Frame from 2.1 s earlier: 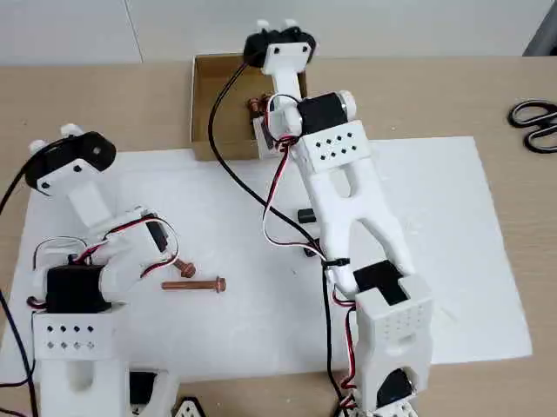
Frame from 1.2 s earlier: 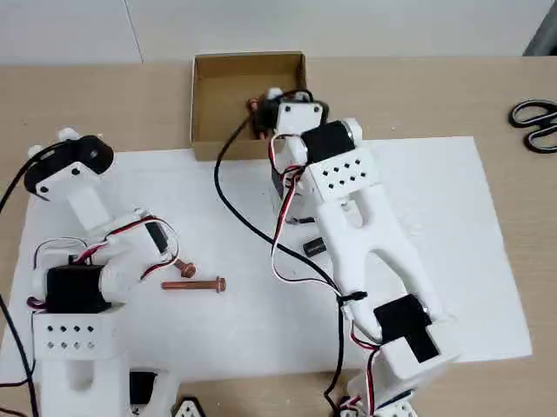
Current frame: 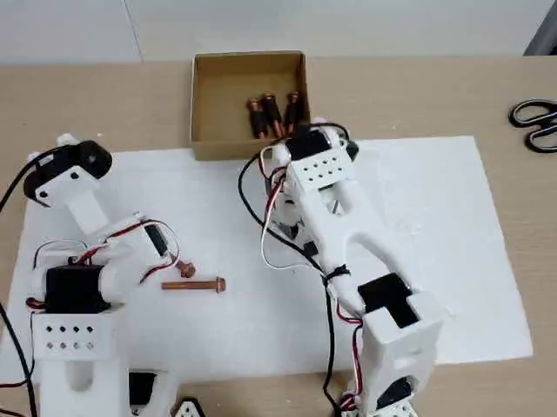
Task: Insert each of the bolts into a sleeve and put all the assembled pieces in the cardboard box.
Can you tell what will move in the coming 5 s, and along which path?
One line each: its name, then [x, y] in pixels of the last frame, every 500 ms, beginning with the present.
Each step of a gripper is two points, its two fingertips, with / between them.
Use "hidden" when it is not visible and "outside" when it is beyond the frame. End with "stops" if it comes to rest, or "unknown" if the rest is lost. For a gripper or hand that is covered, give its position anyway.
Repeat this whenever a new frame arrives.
black sleeve: [314, 248] [314, 248] [314, 248] [314, 248] [314, 248] [315, 247] [317, 233] [326, 226] [361, 246] [395, 265] hidden
left gripper: [131, 239]/[148, 234] [131, 239]/[148, 234] [131, 237]/[148, 232] [131, 234]/[148, 228] [131, 234]/[148, 228] [131, 234]/[148, 228] [131, 234]/[148, 228] [131, 236]/[148, 233] [133, 250]/[148, 253] [135, 264]/[147, 273] [156, 275]/[165, 291]
right gripper: [292, 237]/[320, 222] [295, 231]/[324, 219] [302, 238]/[328, 226] [302, 245]/[326, 236] [303, 247]/[326, 242] [305, 243]/[326, 248] [307, 230]/[328, 234] [316, 223]/[337, 227] [350, 241]/[371, 246] [385, 259]/[406, 265] [406, 267]/[428, 274]

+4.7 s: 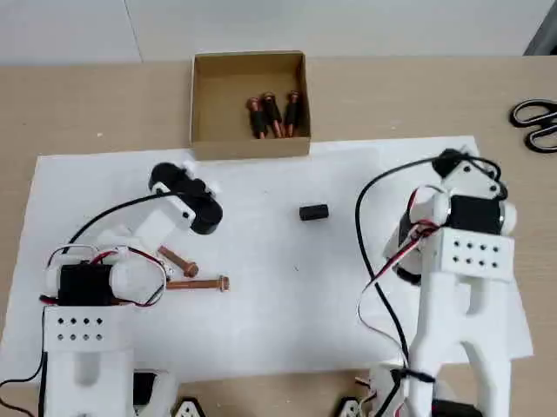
copper bolt: [198, 284] [198, 284] [198, 284] [198, 284] [198, 284] [198, 284] [197, 282] [197, 278] [197, 274] [197, 271] [197, 269]
left gripper: [136, 269]/[147, 281] [167, 276]/[174, 295] [185, 274]/[191, 298] [192, 269]/[197, 296] [194, 269]/[199, 296] [197, 270]/[200, 297] [198, 269]/[201, 295] [198, 265]/[202, 289] [198, 261]/[202, 283] stops
right gripper: [399, 266]/[419, 273] [410, 268]/[432, 275] [418, 271]/[439, 278] [424, 271]/[446, 278] stops

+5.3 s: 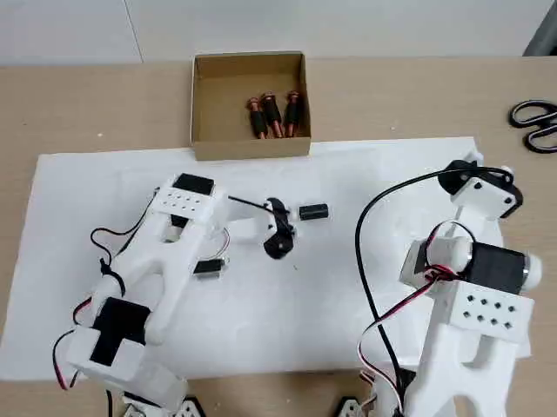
black sleeve: hidden hidden hidden hidden hidden hidden hidden hidden [364, 252] [338, 247] [289, 269]
copper bolt: [196, 268] [196, 267] [196, 267] [196, 270] [198, 267] [202, 253] [207, 240] [198, 232] [168, 232] [164, 229] [178, 232]
left gripper: [200, 256]/[205, 275] [201, 236]/[207, 259] [199, 239]/[205, 262] [206, 257]/[210, 273] [210, 259]/[213, 271] [211, 245]/[217, 258] [213, 231]/[221, 244] [198, 221]/[211, 231] [159, 217]/[179, 219] [143, 213]/[169, 209] [151, 218]/[176, 209]
right gripper: [424, 271]/[446, 278] [424, 271]/[446, 278] [424, 271]/[446, 278] [424, 271]/[446, 278] [423, 269]/[445, 276] [420, 265]/[442, 272] [418, 261]/[439, 268] [401, 258]/[423, 261] [363, 257]/[385, 251] [324, 253]/[348, 243] [277, 276]/[299, 261]

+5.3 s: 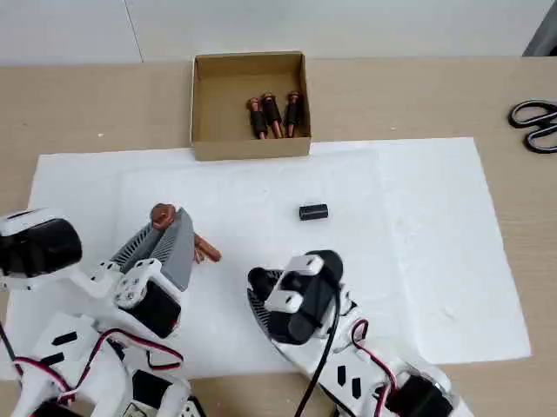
black sleeve: [260, 281] [256, 287] [254, 296] [254, 298] [255, 298] [257, 297] [258, 297] [259, 297] [259, 297] [292, 259] hidden
copper bolt: [187, 233] [207, 252] [220, 263] [225, 271] [231, 281] [246, 293] [256, 298] [258, 297] [259, 295] [292, 257] hidden
left gripper: [157, 221]/[181, 209] [181, 236]/[206, 228] [197, 244]/[221, 238] [202, 253]/[227, 248] [210, 266]/[235, 264] [229, 284]/[250, 287] [236, 288]/[257, 293] [218, 269]/[250, 275] [201, 249]/[244, 257] [150, 186]/[191, 176] [139, 175]/[169, 163]
right gripper: [249, 290]/[270, 272] [246, 296]/[266, 277] [241, 303]/[261, 284] [239, 305]/[260, 286] [242, 305]/[262, 285] [246, 304]/[265, 284] [248, 305]/[267, 285] [249, 304]/[268, 285] [250, 304]/[269, 286] [282, 266]/[302, 251] [293, 225]/[314, 213]

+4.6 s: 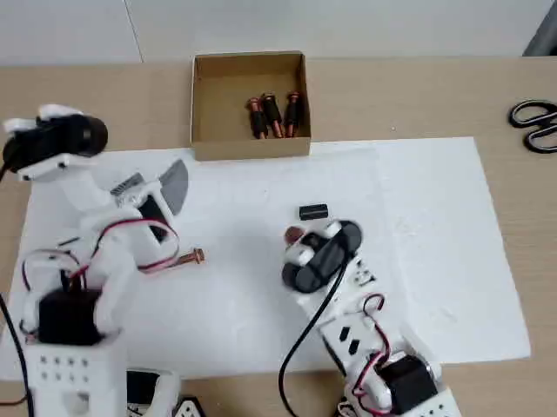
black sleeve: [298, 252] hidden [261, 117] hidden hidden hidden [204, 123] stops
copper bolt: [298, 249] hidden [259, 115] hidden hidden hidden [205, 110] stops
left gripper: [140, 174]/[181, 160] [138, 175]/[166, 164] [139, 184]/[161, 175] [140, 189]/[160, 183] [141, 192]/[160, 186] [141, 192]/[160, 186] [141, 192]/[160, 186] [135, 194]/[156, 186] [134, 208]/[154, 202] [135, 225]/[155, 220] [135, 235]/[156, 230]
right gripper: [287, 259]/[308, 244] [294, 216]/[316, 205] [264, 151]/[285, 140] [246, 113]/[270, 104] [241, 101]/[267, 93] [241, 98]/[268, 90] [244, 99]/[272, 92] [259, 137]/[288, 132] [272, 179]/[301, 177] [277, 194]/[307, 187] [288, 205]/[317, 195]

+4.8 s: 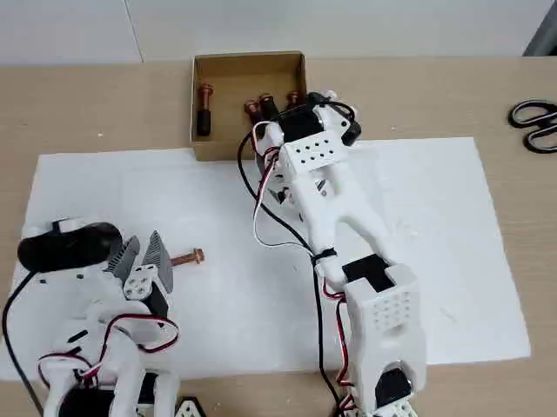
black sleeve: [313, 212] [313, 212] [313, 212] [313, 212] [314, 209] [307, 203] [316, 195] [356, 210] [381, 252] [415, 280] [425, 296]
left gripper: [135, 235]/[156, 230] [135, 234]/[156, 229] [135, 234]/[156, 229] [135, 234]/[156, 229] [133, 228]/[154, 223] [129, 223]/[148, 218] [119, 199]/[134, 197] [132, 182]/[143, 182] [181, 213]/[195, 215] [162, 256]/[172, 273] [157, 260]/[166, 281]
right gripper: [280, 203]/[311, 193] [299, 208]/[326, 197] [302, 208]/[326, 205] [305, 207]/[327, 212] [306, 201]/[325, 212] [299, 194]/[317, 205] [308, 188]/[327, 196] [347, 204]/[367, 211] [372, 244]/[393, 252] [406, 272]/[427, 281] [415, 288]/[436, 296]

